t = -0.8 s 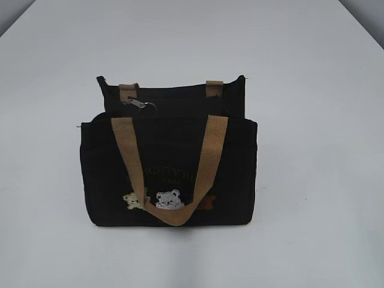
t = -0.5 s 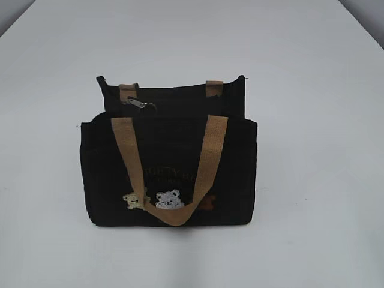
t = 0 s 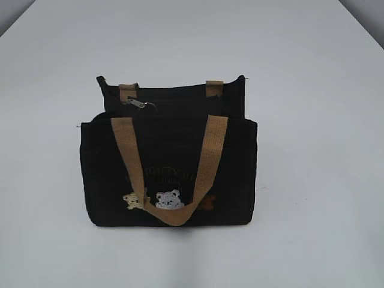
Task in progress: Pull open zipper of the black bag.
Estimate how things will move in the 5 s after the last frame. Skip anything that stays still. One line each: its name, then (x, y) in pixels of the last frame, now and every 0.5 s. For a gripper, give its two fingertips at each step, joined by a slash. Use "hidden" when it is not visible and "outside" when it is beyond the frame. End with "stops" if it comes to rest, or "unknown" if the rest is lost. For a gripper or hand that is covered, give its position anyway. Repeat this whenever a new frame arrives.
black tote bag with tan handles: (170, 157) (170, 157) (170, 157) (170, 157) (170, 158) (171, 158) (172, 157) (176, 157) stops
robot's left gripper: outside outside outside (90, 113)/(105, 100) (122, 113)/(126, 111) (123, 111)/(124, 111) (122, 109)/(122, 109) (125, 106)/(125, 106) (125, 106)/(125, 106) (122, 105)/(122, 105) (122, 105)/(122, 105)
robot's right gripper: outside outside outside (315, 119)/(344, 100) (196, 78)/(218, 56) (140, 107)/(155, 85) (148, 108)/(150, 104) (163, 101)/(164, 99) (158, 112)/(159, 110) (155, 114)/(159, 109) (158, 115)/(159, 113)

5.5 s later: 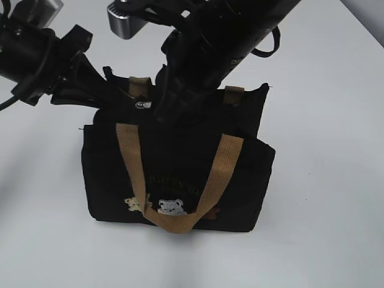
black tote bag with tan handles: (177, 158) (180, 158) (190, 158) (189, 157) (186, 158) (183, 163) stops
robot's left gripper: (122, 105)/(122, 104) (122, 105)/(122, 105) (127, 101)/(127, 101) (121, 105)/(121, 105) (119, 106)/(120, 106) (15, 114)/(38, 113) outside stops
robot's right gripper: (157, 115)/(161, 109) (163, 117)/(164, 115) (198, 104)/(198, 104) (271, 103)/(271, 102) (309, 96)/(311, 96) (332, 111)/(358, 103) outside outside stops

